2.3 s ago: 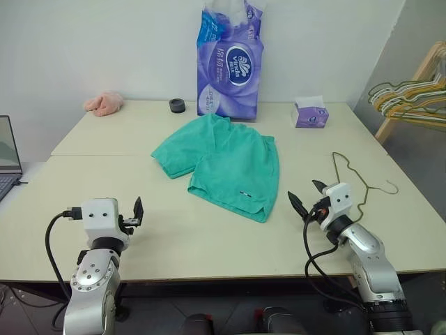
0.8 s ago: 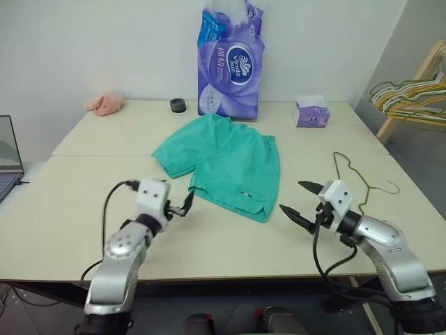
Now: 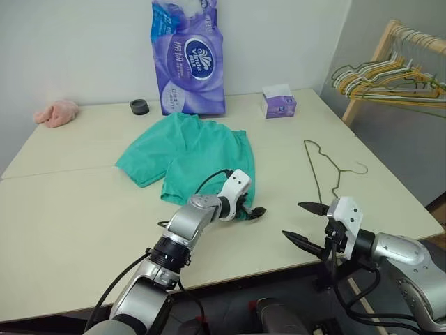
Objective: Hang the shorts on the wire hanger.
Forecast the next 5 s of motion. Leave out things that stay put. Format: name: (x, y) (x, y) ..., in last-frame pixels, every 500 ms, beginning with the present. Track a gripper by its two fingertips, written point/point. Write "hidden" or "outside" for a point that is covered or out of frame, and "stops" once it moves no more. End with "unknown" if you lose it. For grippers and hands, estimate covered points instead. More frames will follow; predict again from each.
teal shorts: (194, 160) (190, 161) (188, 161) (187, 163) (185, 169) (186, 172) (200, 183) (208, 195) (206, 203) (209, 205) (211, 206)
left gripper: (247, 193)/(266, 210) (234, 192)/(248, 205) (221, 191)/(229, 198) (215, 193)/(217, 196) (213, 204)/(215, 207) (207, 208)/(209, 211) (195, 218)/(198, 221) (175, 231)/(177, 237) (153, 243)/(159, 258) (165, 242)/(172, 262) (177, 245)/(185, 265)
right gripper: (282, 231)/(298, 204) (272, 219)/(286, 191) (258, 205)/(270, 177) (242, 193)/(249, 165) (236, 181)/(237, 162) (247, 166)/(247, 159) (263, 192)/(262, 189) (268, 226)/(267, 218) (262, 253)/(259, 231) (275, 241)/(270, 215) (283, 231)/(276, 201)

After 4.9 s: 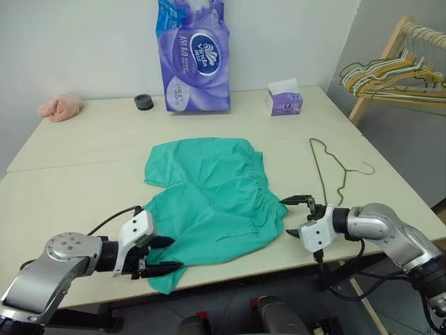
teal shorts: (211, 206) (210, 207) (210, 209) (210, 225) (213, 237) (213, 237) (212, 237) (210, 238) (208, 239) (205, 239) (203, 240)
olive green wire hanger: (334, 172) (335, 172) (337, 172) (337, 173) (340, 174) (340, 174) (338, 173) (335, 173) (332, 172) (325, 172) (324, 171)
left gripper: (175, 241)/(183, 265) (175, 256)/(181, 265) (162, 263)/(164, 267) (166, 267)/(167, 286) (176, 262)/(175, 299) (189, 195)/(200, 220) (197, 174)/(212, 197) (204, 175)/(215, 201) (210, 176)/(219, 204) (205, 161)/(217, 186) (207, 165)/(219, 190)
right gripper: (286, 231)/(279, 202) (278, 231)/(273, 209) (278, 232)/(277, 230) (287, 249)/(281, 235) (297, 258)/(285, 229) (306, 195)/(319, 178) (317, 175)/(337, 164) (324, 178)/(337, 171) (332, 181)/(337, 177) (331, 181)/(340, 175) (329, 178)/(348, 172)

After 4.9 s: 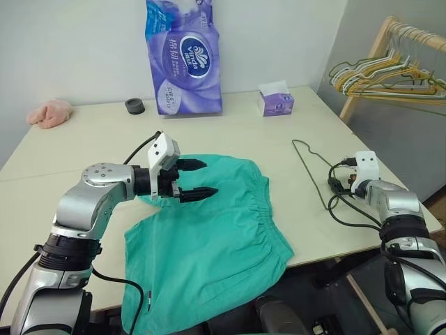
olive green wire hanger: (324, 171) (321, 171) (321, 158) (294, 157) (250, 170) (234, 175) (233, 177) (239, 184) (250, 193) (256, 195) (279, 188)
left gripper: (207, 165)/(219, 190) (209, 166)/(220, 191) (196, 158)/(211, 179) (187, 162)/(203, 180) (187, 178)/(199, 195) (197, 197)/(204, 209) (200, 204)/(202, 208) (201, 206)/(204, 209) (204, 208)/(207, 212) (202, 206)/(205, 211) (188, 197)/(193, 202)
right gripper: (329, 179)/(351, 172) (328, 176)/(337, 172) (327, 160)/(332, 157) (306, 150)/(308, 148) (269, 155)/(269, 153) (254, 159)/(253, 155) (257, 170)/(257, 160) (270, 192)/(269, 172) (285, 217)/(284, 186) (289, 217)/(288, 204) (305, 217)/(305, 208)

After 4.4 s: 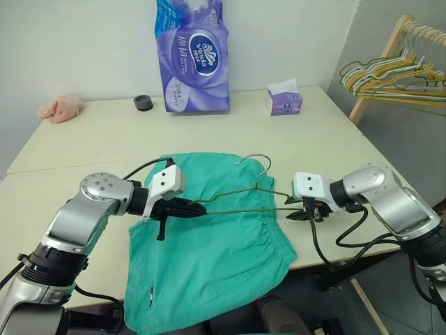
olive green wire hanger: (252, 196) (274, 189) (297, 182) (321, 187) (325, 193) (324, 199) (318, 198) (307, 204) (292, 197) (275, 188) (259, 175)
left gripper: (205, 208)/(207, 212) (191, 199)/(195, 204) (177, 189)/(184, 196) (174, 183)/(181, 192) (172, 180)/(178, 189) (171, 181)/(177, 192) (171, 182)/(177, 193) (171, 182)/(177, 193) (172, 181)/(179, 192) (176, 167)/(183, 182) (181, 143)/(190, 168)
right gripper: (286, 217)/(284, 203) (302, 217)/(302, 207) (318, 217)/(319, 212) (339, 228)/(340, 226) (341, 237)/(343, 234) (341, 243)/(342, 240) (333, 242)/(335, 240) (326, 247)/(328, 244) (307, 239)/(309, 236) (293, 229)/(294, 226) (279, 212)/(280, 210)

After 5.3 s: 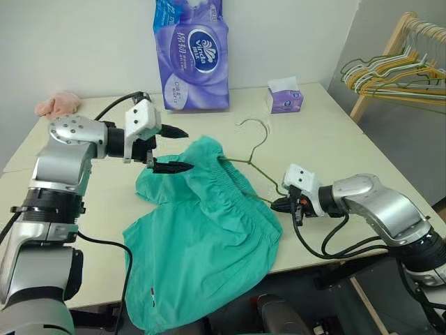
teal shorts: (200, 234) (199, 238) (197, 240) (195, 240) (194, 240) (193, 239) (193, 239) (217, 223) (226, 226) stops
olive green wire hanger: (245, 174) (237, 179) (234, 176) (231, 171) (229, 167) (228, 163) (226, 160) (227, 143) (229, 162) (224, 179) (223, 182)
left gripper: (189, 136)/(194, 166) (193, 165)/(199, 195) (194, 175)/(198, 197) (194, 181)/(197, 192) (194, 186)/(197, 188) (193, 183)/(195, 185) (192, 179)/(194, 182) (193, 172)/(196, 175) (190, 182)/(192, 185) (183, 190)/(185, 193) (181, 190)/(183, 193)
right gripper: (270, 207)/(271, 204) (267, 205)/(269, 202) (274, 212)/(278, 202) (282, 220)/(290, 203) (279, 237)/(290, 214) (270, 237)/(277, 224) (261, 237)/(263, 234) (288, 199)/(290, 197) (297, 193)/(299, 191) (297, 194)/(300, 192) (291, 184)/(293, 181)

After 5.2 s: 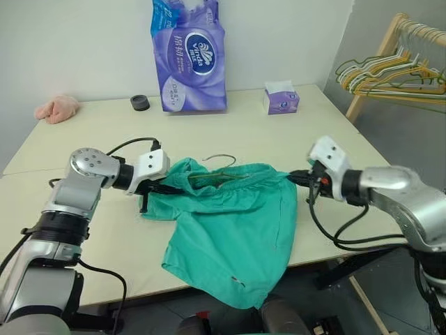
teal shorts: (226, 224) (229, 227) (231, 229) (233, 231) (231, 231) (232, 230) (234, 229) (235, 230) (235, 231) (238, 232) (244, 228)
olive green wire hanger: (224, 181) (228, 183) (231, 185) (234, 186) (234, 186) (238, 186) (244, 183) (247, 184) (255, 191) (257, 189) (272, 181)
left gripper: (183, 189)/(185, 192) (187, 191)/(189, 194) (192, 194)/(194, 196) (196, 195)/(198, 198) (196, 196)/(198, 199) (191, 187)/(198, 198) (180, 175)/(193, 195) (178, 181)/(180, 184) (175, 176)/(176, 178) (176, 182)/(181, 189) (157, 156)/(170, 167)
right gripper: (286, 177)/(289, 174) (280, 186)/(285, 175) (274, 196)/(282, 176) (268, 205)/(277, 178) (265, 197)/(269, 189) (269, 198)/(271, 195) (274, 201)/(276, 198) (277, 204)/(279, 201) (287, 212)/(289, 209) (289, 211)/(291, 208) (298, 209)/(300, 206)

